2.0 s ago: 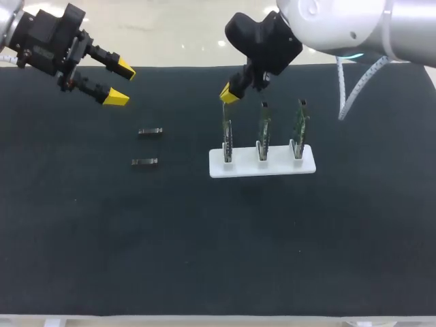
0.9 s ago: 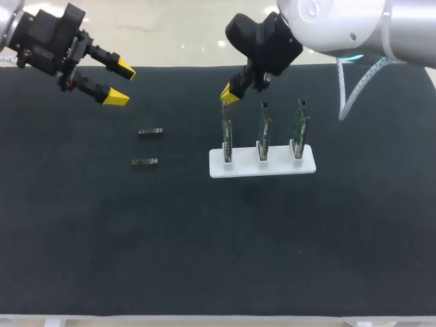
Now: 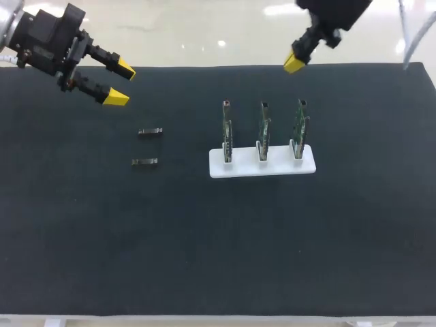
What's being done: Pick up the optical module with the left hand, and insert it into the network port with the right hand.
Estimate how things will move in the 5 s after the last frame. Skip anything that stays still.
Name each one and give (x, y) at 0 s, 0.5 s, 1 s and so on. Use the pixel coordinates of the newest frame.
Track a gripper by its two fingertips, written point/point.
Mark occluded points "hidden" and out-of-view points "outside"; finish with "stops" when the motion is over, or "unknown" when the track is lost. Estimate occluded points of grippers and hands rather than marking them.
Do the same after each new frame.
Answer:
robot's left gripper: (134, 73)/(125, 104) (134, 73)/(125, 104) (134, 73)/(126, 104) (121, 82)/(113, 113) (107, 98)/(101, 128) (110, 116)/(106, 143) (127, 134)/(123, 161) (133, 138)/(128, 165) (132, 142)/(128, 169) (133, 145)/(130, 173) (133, 148)/(130, 175)
robot's right gripper: (288, 70)/(288, 69) (311, 65)/(310, 61) (314, 74)/(307, 52) stops

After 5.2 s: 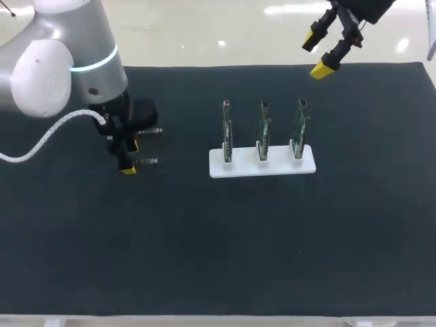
small metal optical module: (144, 162) (144, 162) (144, 161) (145, 140) (142, 112) (106, 67) (94, 63) (122, 64) (150, 65) (191, 66) (220, 69)
robot's left gripper: (133, 148)/(130, 176) (133, 153)/(131, 172) (134, 156)/(133, 170) (140, 149)/(139, 161) (134, 111)/(129, 123) (105, 71)/(98, 84) (96, 69)/(89, 82) (101, 65)/(94, 78) (154, 71)/(150, 84) (192, 72)/(190, 84) (222, 74)/(221, 87)

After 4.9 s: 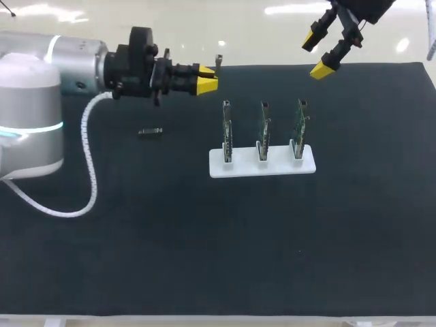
small metal optical module: (218, 69) (227, 69) stops
robot's left gripper: (217, 74)/(216, 87) (226, 75)/(226, 87) (227, 75)/(226, 87) (227, 75)/(226, 87) (227, 75)/(226, 87) (227, 75)/(226, 87) (227, 75)/(226, 87) (227, 75)/(226, 87) (227, 75)/(226, 88) (227, 70)/(225, 93) (223, 71)/(222, 101)
robot's right gripper: (315, 76)/(307, 50) (315, 76)/(307, 50) (306, 73)/(301, 49) (273, 68)/(274, 44) (244, 68)/(251, 43) (231, 72)/(238, 46) (230, 64)/(233, 52) (227, 68)/(230, 56) (229, 64)/(230, 60) stops

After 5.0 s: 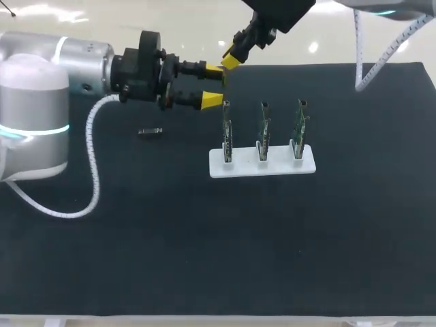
small metal optical module: (225, 71) (228, 72) (230, 74) (235, 78) (251, 84) (261, 88) (264, 90) stops
robot's left gripper: (223, 71)/(222, 101) (188, 71)/(185, 98) (168, 62)/(163, 88) (161, 61)/(154, 87) stops
robot's right gripper: (227, 65)/(228, 61) (230, 66)/(231, 61) (231, 66)/(232, 62) (235, 69)/(236, 65) (253, 78)/(253, 74) (262, 82)/(261, 78) (265, 84)/(264, 80) stops

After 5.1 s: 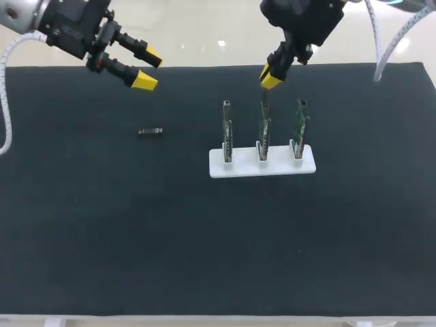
robot's right gripper: (267, 86)/(266, 82) (266, 86)/(266, 82) (265, 86)/(264, 82) (262, 88)/(261, 84) (261, 85)/(260, 81) (261, 77)/(260, 73) (263, 79)/(263, 75) (265, 85)/(265, 81) (264, 86)/(263, 82) (266, 87)/(265, 83) (268, 87)/(268, 83)

